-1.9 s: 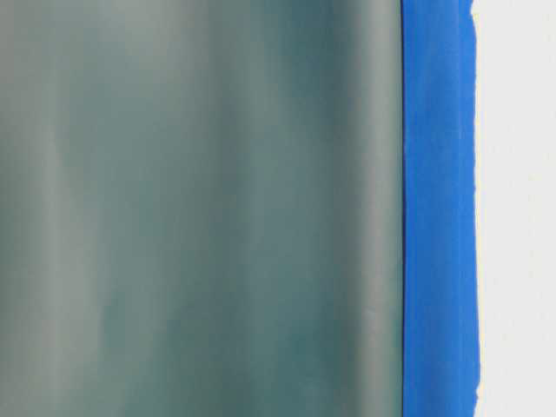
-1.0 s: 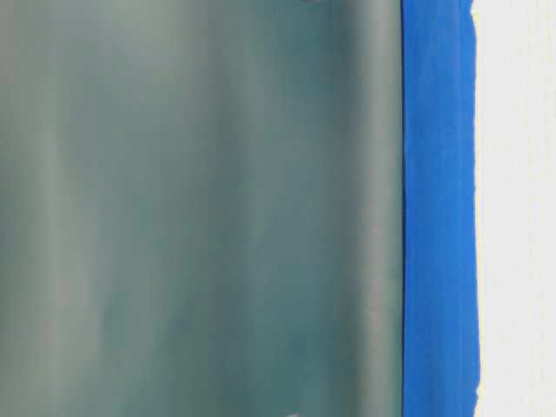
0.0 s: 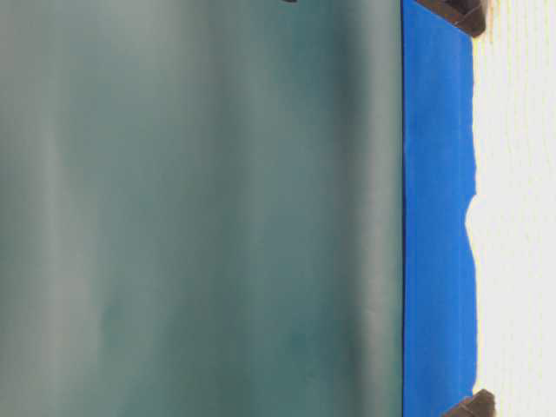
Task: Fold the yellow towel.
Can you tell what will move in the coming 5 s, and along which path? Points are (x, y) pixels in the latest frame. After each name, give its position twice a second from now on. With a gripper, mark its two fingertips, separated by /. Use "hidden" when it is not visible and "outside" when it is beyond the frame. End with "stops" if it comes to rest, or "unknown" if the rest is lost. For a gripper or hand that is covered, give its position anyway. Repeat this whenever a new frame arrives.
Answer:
yellow checked towel: (514, 208) (508, 207) (493, 207) (517, 211) (532, 223) (536, 224) (544, 186) (552, 148) (552, 148) (552, 148) (514, 178)
left gripper: (489, 395)/(472, 399) (484, 400)/(480, 398) (452, 400)/(447, 397) outside outside outside outside outside outside outside outside
right gripper: (480, 32)/(474, 34) (467, 27)/(462, 29) (432, 27)/(427, 29) outside outside outside outside outside outside outside outside

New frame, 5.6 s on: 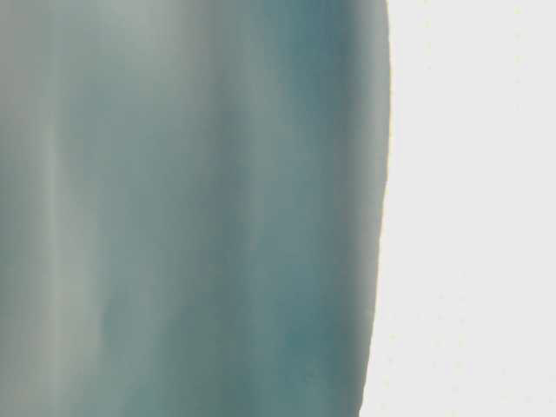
yellow checked towel: (468, 215) (464, 167) (460, 119) (456, 70) (460, 86) (465, 102) (490, 159) (491, 165) (498, 207) stops
left gripper: outside outside outside (397, 14)/(387, 9) (437, 28)/(427, 24) (477, 43)/(467, 40) (523, 163)/(511, 159) (547, 174)/(536, 171) (500, 203)/(470, 207) (358, 281)/(348, 278) (342, 291)/(334, 287)
right gripper: outside outside outside (312, 113)/(316, 109) (321, 134)/(326, 129) (331, 155)/(335, 150) (362, 205)/(367, 200) (370, 213)/(375, 208) (364, 211)/(358, 206) (309, 142)/(312, 138) (326, 105)/(332, 100)

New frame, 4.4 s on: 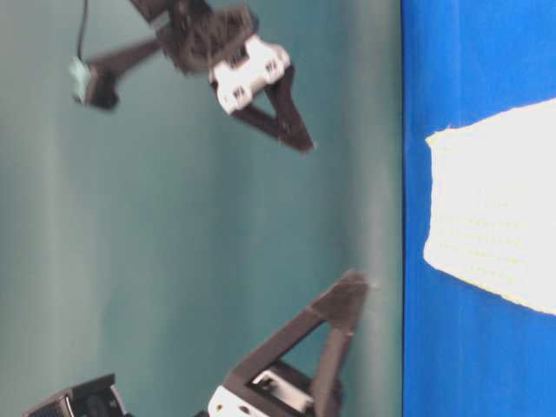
yellow checked towel: (497, 207) (497, 207) (497, 207) (497, 207) (497, 207) (496, 207) (495, 208) (484, 206) (495, 206) (511, 207) (525, 208)
left gripper: (362, 279)/(352, 275) (335, 294)/(328, 289) (374, 279)/(368, 276) (414, 265)/(408, 262) (438, 258)/(433, 255) (446, 258)/(441, 253) (444, 259)/(438, 255) (422, 262)/(417, 259) (449, 278)/(442, 274) (489, 297)/(480, 292) (532, 319)/(521, 313)
right gripper: (308, 150)/(310, 146) (318, 102)/(324, 97) (367, 124)/(372, 119) (417, 146)/(421, 141) (437, 160)/(440, 155) (436, 165)/(440, 159) (435, 163)/(438, 158) (406, 164)/(409, 159) (430, 157)/(435, 151) (467, 147)/(474, 140) (501, 140)/(510, 131)

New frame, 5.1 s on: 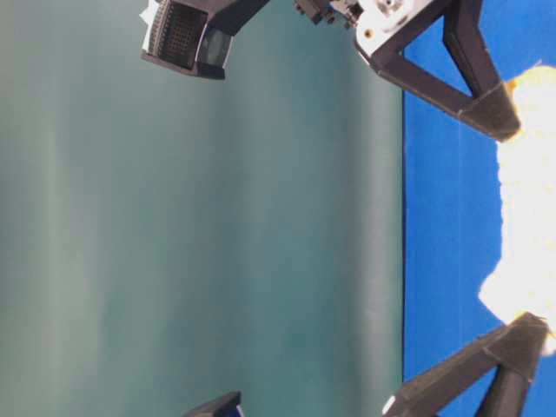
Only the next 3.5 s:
left gripper: (541, 323)/(530, 317) (554, 332)/(554, 327) (547, 339)/(511, 318) (413, 390)/(401, 379) outside outside outside outside
right gripper: (508, 138)/(517, 129) (544, 135)/(553, 126) (554, 147)/(522, 145) (357, 83)/(371, 51) outside outside outside outside

